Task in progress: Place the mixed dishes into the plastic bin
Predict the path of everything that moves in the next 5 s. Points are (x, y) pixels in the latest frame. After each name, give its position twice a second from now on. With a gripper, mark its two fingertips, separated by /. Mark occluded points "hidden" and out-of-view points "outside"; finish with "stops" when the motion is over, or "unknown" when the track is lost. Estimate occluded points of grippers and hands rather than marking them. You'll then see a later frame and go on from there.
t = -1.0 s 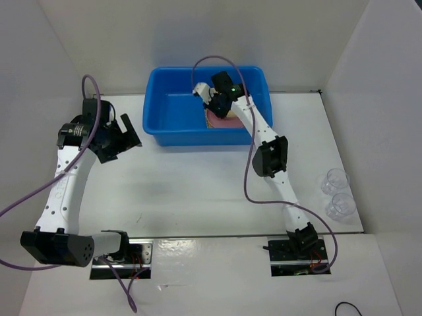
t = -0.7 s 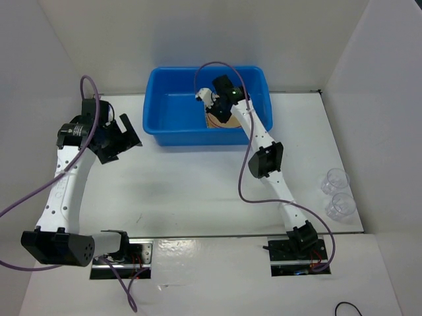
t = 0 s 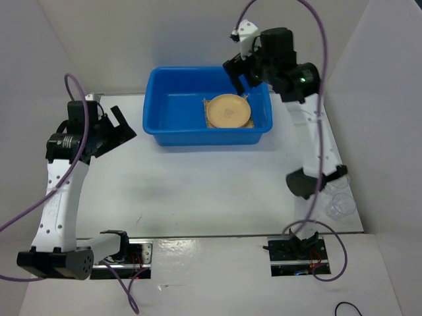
clear plastic cup: (335, 182) (335, 182) (335, 182) (335, 181) (333, 163) (268, 76) (189, 118) (189, 123) (190, 128) stops
robot's left gripper: (112, 146)/(134, 133) (131, 148)/(151, 138) (145, 145)/(164, 136) (145, 149)/(164, 140) (144, 153)/(163, 143) (141, 156)/(159, 146) (139, 161)/(157, 150) (137, 174)/(156, 162) (137, 177)/(155, 165) (139, 173)/(157, 161) (141, 171)/(159, 160)
robot's right gripper: (232, 82)/(253, 66) (308, 158)/(331, 154) (335, 173)/(359, 172) (335, 181)/(356, 180) (345, 168)/(346, 168) (261, 70)/(262, 69) (194, 114)/(195, 113) (194, 126)/(195, 125) (188, 133)/(197, 120) (231, 74)/(253, 59) (316, 155)/(339, 154)

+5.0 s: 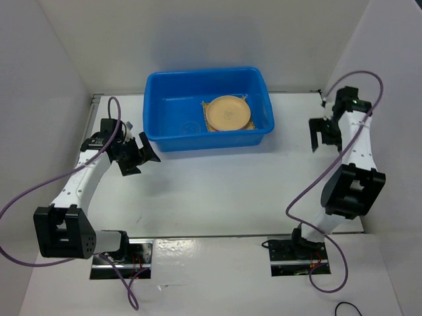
clear plastic cup: hidden hidden hidden hidden (356, 129) (252, 71) (202, 99) (199, 109) (196, 114) stops
robot's left gripper: (141, 171)/(159, 160) (144, 163)/(162, 154) (143, 164)/(162, 156) (143, 165)/(162, 157) (143, 167)/(161, 158) (139, 169)/(158, 159) (135, 180)/(155, 168) (133, 187)/(153, 174) (133, 188)/(152, 174) (136, 183)/(154, 170) (135, 168)/(155, 158)
robot's right gripper: (313, 150)/(336, 149) (344, 189)/(370, 192) (346, 205)/(372, 210) (346, 211)/(353, 213) (371, 125)/(371, 125) (261, 66)/(262, 66) (208, 96)/(208, 95) (205, 106)/(205, 106) (199, 111)/(206, 106) (202, 84)/(219, 71) (251, 134)/(271, 118)

